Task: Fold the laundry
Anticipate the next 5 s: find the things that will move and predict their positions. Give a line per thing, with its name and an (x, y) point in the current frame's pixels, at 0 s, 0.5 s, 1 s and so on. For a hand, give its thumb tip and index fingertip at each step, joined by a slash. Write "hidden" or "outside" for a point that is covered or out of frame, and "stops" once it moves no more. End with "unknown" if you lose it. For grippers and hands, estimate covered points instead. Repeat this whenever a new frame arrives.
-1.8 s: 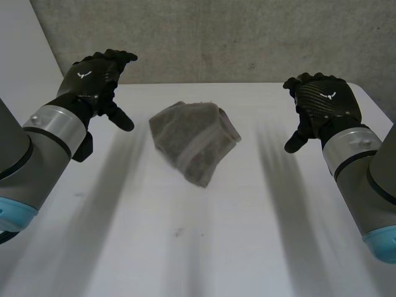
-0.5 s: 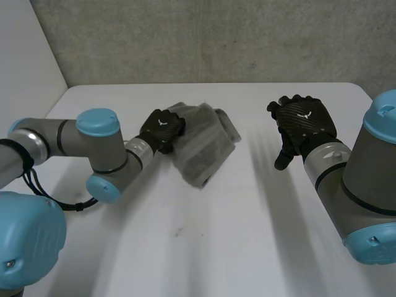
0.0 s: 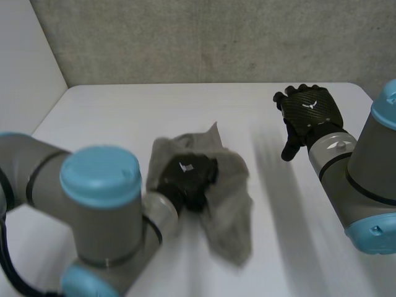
gray towel: (201, 189) (223, 220) (223, 220) (203, 196) (183, 173) (183, 171) (187, 174) (188, 174) (189, 174) (197, 106) (196, 130)
left robot hand: (202, 206)/(214, 176) (189, 175)/(202, 129) (166, 208)/(187, 173) (160, 208)/(178, 175) (153, 208)/(168, 178) (137, 211)/(157, 177) (118, 213)/(144, 176) (124, 212)/(146, 181) (137, 207)/(154, 186) (51, 49)/(68, 35) (82, 60)/(95, 43)
right robot hand: (286, 157)/(275, 99) (290, 167)/(278, 113) (250, 226)/(244, 187) (243, 211)/(233, 177) (237, 196)/(222, 168) (246, 191)/(231, 164) (260, 189)/(245, 161) (260, 189)/(247, 163) (259, 187)/(246, 161) (322, 49)/(311, 32) (294, 46)/(283, 25)

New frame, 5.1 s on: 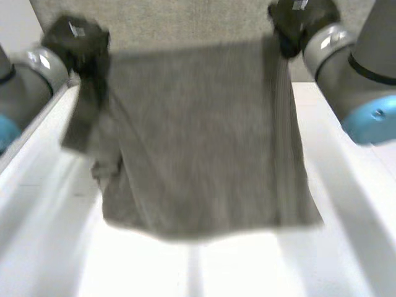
gray towel: (195, 139) (189, 54) (192, 92) (196, 129) (199, 148) (201, 143) (202, 152) (210, 187) (209, 177) stops
left robot hand: (93, 71)/(106, 53) (94, 88)/(106, 69) (101, 124)/(114, 101) (107, 161)/(122, 134) (111, 182)/(125, 155) (104, 181)/(113, 160) (80, 184)/(94, 162) (61, 204)/(90, 170) (96, 160)/(111, 139) (90, 153)/(114, 110) (93, 173)/(103, 115)
right robot hand: (284, 53)/(273, 30) (285, 72)/(274, 48) (287, 120)/(276, 91) (289, 168)/(277, 133) (304, 178)/(295, 150) (329, 150)/(325, 135) (349, 158)/(339, 137) (367, 179)/(343, 153) (317, 141)/(308, 122) (322, 136)/(311, 101) (338, 200)/(322, 163)

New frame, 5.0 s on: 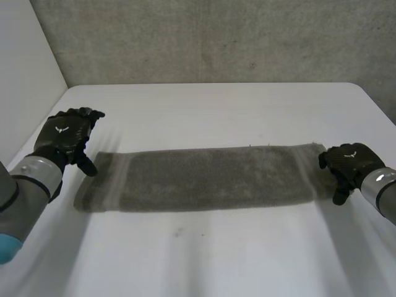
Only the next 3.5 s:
gray towel: (209, 178) (210, 178) (244, 183) (219, 185) (218, 186) (206, 189) (190, 192) (190, 194)
left robot hand: (93, 173)/(103, 115) (93, 176)/(104, 119) (93, 174)/(103, 116) (100, 182)/(112, 123) (119, 192)/(135, 132) (119, 192)/(136, 132) (119, 171)/(136, 106) (153, 213)/(159, 159)
right robot hand: (338, 200)/(322, 163) (340, 191)/(330, 171) (320, 140)/(306, 114) (197, 197)/(174, 167) (280, 204)/(257, 160) (236, 172)/(220, 137) (203, 187)/(180, 130) (219, 213)/(200, 166)

